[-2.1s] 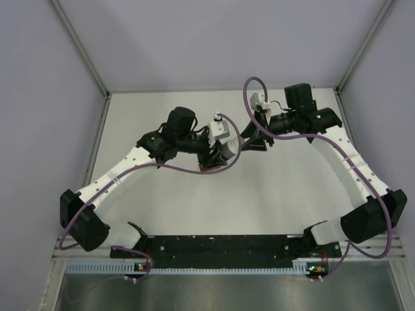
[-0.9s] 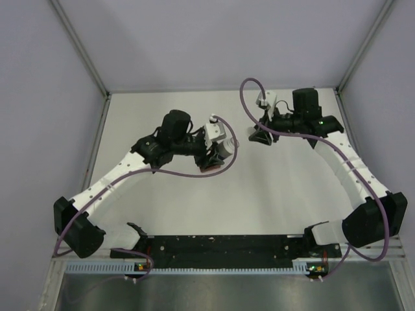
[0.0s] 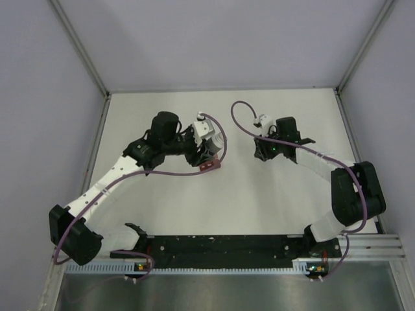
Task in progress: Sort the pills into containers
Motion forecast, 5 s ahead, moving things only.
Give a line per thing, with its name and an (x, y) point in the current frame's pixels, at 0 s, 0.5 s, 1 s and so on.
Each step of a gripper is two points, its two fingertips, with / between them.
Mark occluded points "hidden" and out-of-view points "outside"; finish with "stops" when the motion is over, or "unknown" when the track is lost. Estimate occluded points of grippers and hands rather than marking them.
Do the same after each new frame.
white pill bottle with blue label: (213, 145) (212, 145) (211, 145) (206, 148) (204, 148) (207, 141) (210, 137) (212, 135) (215, 132) (216, 132) (217, 128)
robot's left gripper: (209, 145)/(214, 157) (208, 145)/(213, 157) (207, 147)/(213, 158) (201, 148)/(207, 159) (196, 152)/(202, 163) (204, 143)/(210, 153) (207, 142)/(213, 152) (209, 139)/(215, 148) (210, 135)/(218, 145) (210, 134)/(217, 144) (210, 130)/(219, 140)
robot's right gripper: (256, 154)/(261, 150) (252, 162)/(258, 158) (250, 165)/(258, 159) (251, 164)/(262, 157) (247, 152)/(262, 140) (237, 139)/(245, 123) (225, 140)/(231, 123) (214, 132)/(222, 122) (211, 133)/(217, 126) (211, 131)/(215, 126) (215, 127)/(218, 124)

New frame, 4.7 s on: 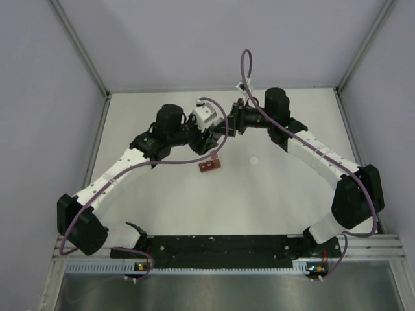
white pill bottle with blue label: (216, 132) (217, 125) (219, 120) (220, 116) (220, 114) (220, 114) (220, 115) (219, 116) (206, 127) (196, 142) (196, 157)
robot's left gripper: (210, 134)/(218, 144) (211, 124)/(220, 136) (212, 114)/(224, 128) (215, 111)/(228, 128) (217, 111)/(228, 126) (217, 112)/(226, 125) (218, 114)/(226, 125) (216, 117)/(223, 128) (201, 124)/(209, 134) (192, 141)/(200, 151) (192, 157)/(199, 168)
robot's right gripper: (212, 130)/(216, 126) (216, 125)/(219, 122) (221, 120)/(223, 119) (222, 110)/(223, 110) (222, 108)/(223, 109) (222, 108)/(223, 108) (222, 109)/(223, 110) (223, 114)/(227, 111) (232, 115)/(242, 107) (227, 139)/(239, 128) (218, 154)/(226, 141)

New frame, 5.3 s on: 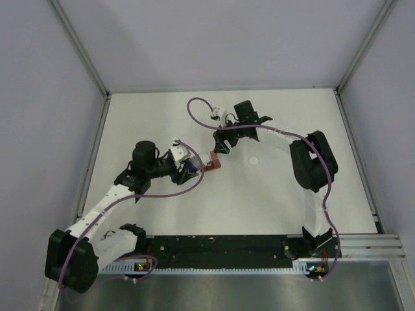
red pill organizer: (210, 164) (210, 164) (210, 164) (210, 164) (210, 164) (210, 163) (210, 164) (210, 164) (212, 164) (214, 166) (217, 170)
robot's right gripper: (214, 152)/(220, 141) (213, 157)/(217, 147) (211, 155)/(213, 147) (212, 157)/(213, 152) (213, 157)/(214, 154) (213, 156)/(214, 154) (215, 155)/(216, 154) (219, 160)/(219, 160) (220, 159)/(221, 159) (224, 162)/(224, 162) (226, 167)/(226, 167)

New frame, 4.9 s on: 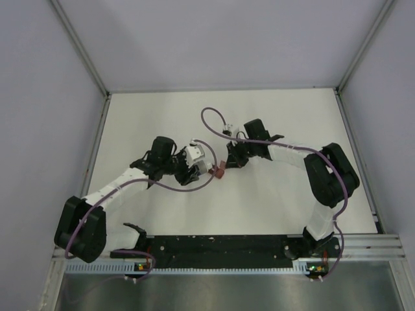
white pill bottle with blue label: (200, 168) (205, 169) (208, 169) (209, 169) (212, 168) (214, 167) (216, 166) (219, 164) stops
red pill organizer: (217, 170) (218, 169) (219, 168) (222, 165) (223, 163) (225, 162) (227, 160) stops
robot's left gripper: (194, 168)/(199, 178) (198, 170)/(203, 181) (200, 169)/(207, 179) (201, 171)/(208, 180) (206, 169)/(213, 178) (207, 168)/(214, 177) (208, 167)/(215, 176) (211, 167)/(218, 176) (212, 168)/(220, 176) stops
robot's right gripper: (226, 166)/(226, 166) (227, 166)/(227, 166) (228, 166)/(228, 166) (231, 162)/(231, 162) (232, 161)/(232, 161) (234, 160)/(234, 159) stops

